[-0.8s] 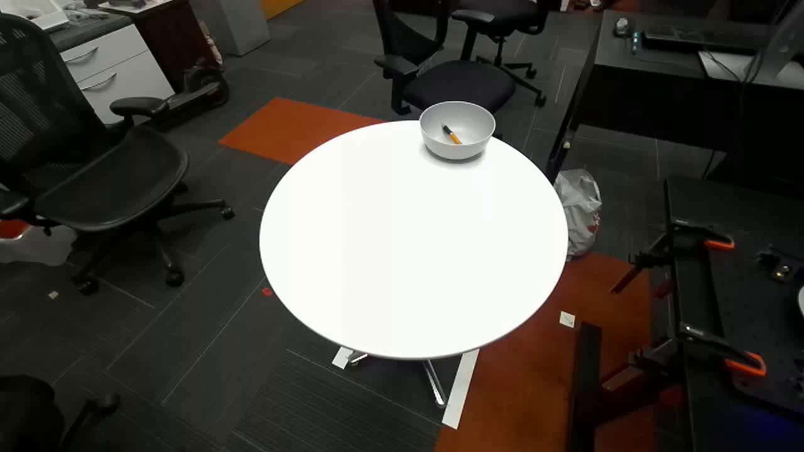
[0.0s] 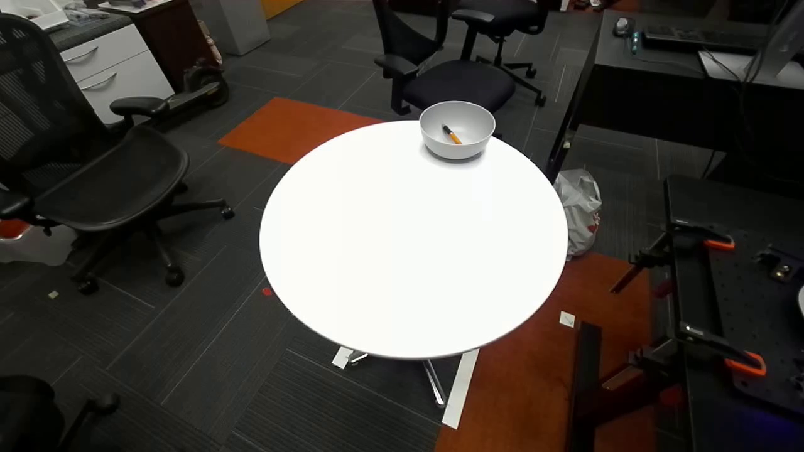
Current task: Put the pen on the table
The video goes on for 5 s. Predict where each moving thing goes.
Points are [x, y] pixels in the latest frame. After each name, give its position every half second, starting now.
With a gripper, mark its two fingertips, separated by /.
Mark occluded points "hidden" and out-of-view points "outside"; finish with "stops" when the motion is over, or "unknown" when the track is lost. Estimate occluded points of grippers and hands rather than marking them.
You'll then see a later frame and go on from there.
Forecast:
gripper: outside outside outside [502, 36]/[463, 43] [495, 74]/[459, 84] [495, 80]/[459, 91] [489, 90]/[454, 101] [477, 107]/[443, 117] [472, 116]/[439, 126] [461, 129]/[442, 135] [452, 131]/[447, 133]

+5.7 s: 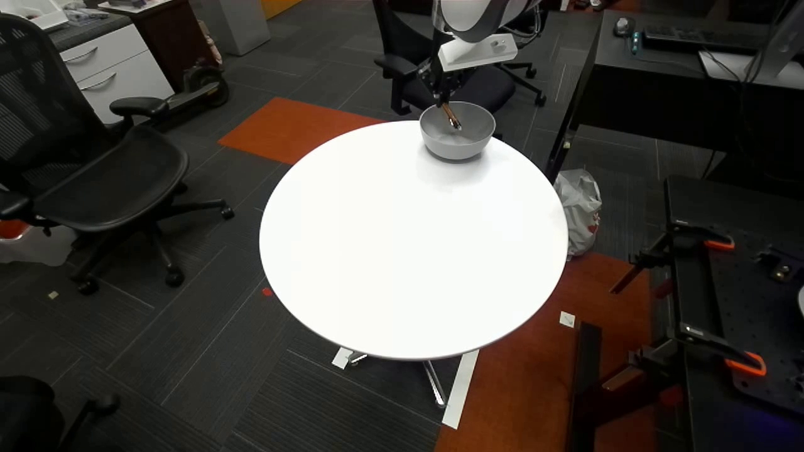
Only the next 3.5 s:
orange and black pen: [448, 113] [449, 132] [462, 166] [473, 200] [472, 229] [467, 257] [458, 272] [451, 279]
gripper: [444, 103]/[439, 104] [442, 107]/[436, 108] [455, 150]/[449, 150] [467, 180]/[461, 181] [459, 208]/[453, 210] [452, 234]/[446, 236] [443, 251]/[437, 253] [449, 254]/[431, 263]

